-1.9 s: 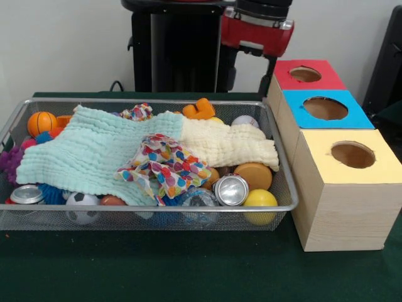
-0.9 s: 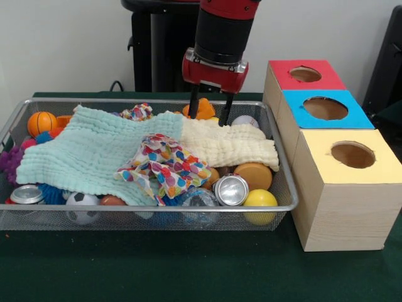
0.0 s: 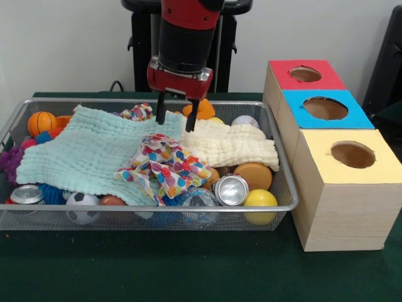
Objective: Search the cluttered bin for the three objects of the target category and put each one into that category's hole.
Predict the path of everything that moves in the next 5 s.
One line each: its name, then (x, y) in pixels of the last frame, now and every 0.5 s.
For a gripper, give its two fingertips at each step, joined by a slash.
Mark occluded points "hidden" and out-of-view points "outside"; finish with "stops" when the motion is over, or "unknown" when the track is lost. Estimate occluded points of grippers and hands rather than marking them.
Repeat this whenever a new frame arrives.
gripper: (182, 129)/(160, 124) (171, 137)/(149, 132) (166, 147)/(143, 143) (172, 149)/(149, 145) (181, 151)/(158, 147) (191, 143)/(168, 140) (215, 117)/(192, 114) (227, 114)/(205, 111) (229, 114)/(206, 111) (229, 112)/(206, 110) (230, 110)/(206, 107)

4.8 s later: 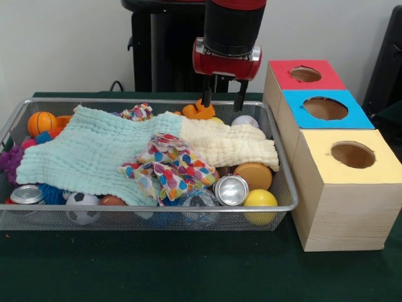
gripper: (230, 110)/(206, 107) (231, 111)/(207, 108) (233, 112)/(208, 109) (236, 115)/(212, 112) (229, 123)/(204, 119) (207, 145)/(180, 140) (181, 154)/(152, 148) (178, 156)/(150, 150) (177, 160)/(150, 154) (172, 154)/(146, 148) (171, 152)/(145, 145)

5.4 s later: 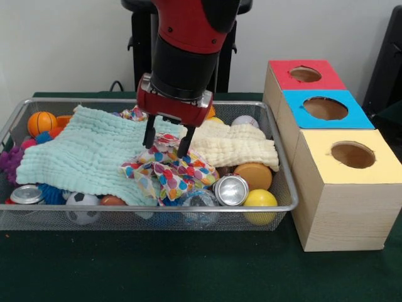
colorful polka-dot cloth: (170, 167) (172, 166) (173, 167) (173, 171) (189, 157) (219, 120) (257, 107) (294, 103) (321, 107) (327, 117) (332, 122)
gripper: (175, 155)/(150, 149) (180, 152)/(157, 147) (169, 152)/(169, 152) (170, 157)/(170, 157) (200, 122)/(200, 122) (226, 88)/(226, 88) (262, 81)/(262, 81) (302, 84)/(302, 84) (321, 92)/(321, 92) (322, 102)/(322, 102) (324, 114)/(324, 114)

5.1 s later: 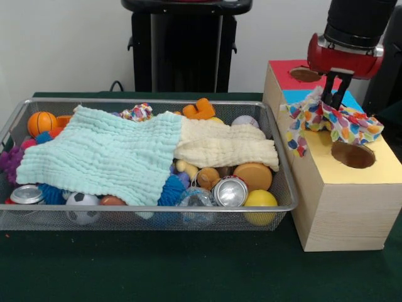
colorful polka-dot cloth: (333, 123) (338, 135) (348, 150) (355, 166) (357, 168) (357, 168) (358, 169) (357, 164) (356, 154) (356, 148) (356, 152)
gripper: (323, 110)/(323, 110) (327, 121)/(327, 121) (344, 131)/(344, 131) (356, 156)/(356, 156) (350, 169)/(350, 169) (350, 170)/(350, 170) (351, 170)/(351, 170) (353, 170)/(353, 170) (348, 156)/(348, 156) (341, 151)/(341, 151) (331, 173)/(331, 173)

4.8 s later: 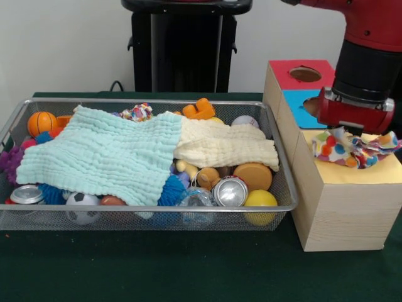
colorful polka-dot cloth: (356, 150) (356, 154) (356, 158) (356, 161) stops
gripper: (334, 167)/(334, 167) (330, 179)/(330, 179) (328, 189)/(328, 189) (330, 194)/(330, 194) (330, 193)/(330, 193) (331, 194)/(331, 194) (331, 194)/(331, 194) (345, 197)/(327, 193) (345, 197)/(327, 193) (345, 197)/(327, 193) (335, 195)/(335, 195)

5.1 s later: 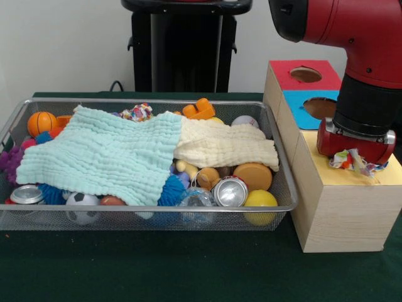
colorful polka-dot cloth: (357, 164) (357, 163) (357, 162) (357, 161) (357, 160) (359, 160) (363, 158) stops
gripper: (335, 195)/(335, 195) (335, 195)/(335, 195) (333, 193)/(333, 193) (331, 190)/(331, 190) (332, 188)/(332, 188) (337, 182)/(337, 182) (344, 168)/(344, 168) (354, 151)/(354, 151) (363, 143)/(363, 143) (359, 142)/(359, 142) (360, 133)/(360, 133)

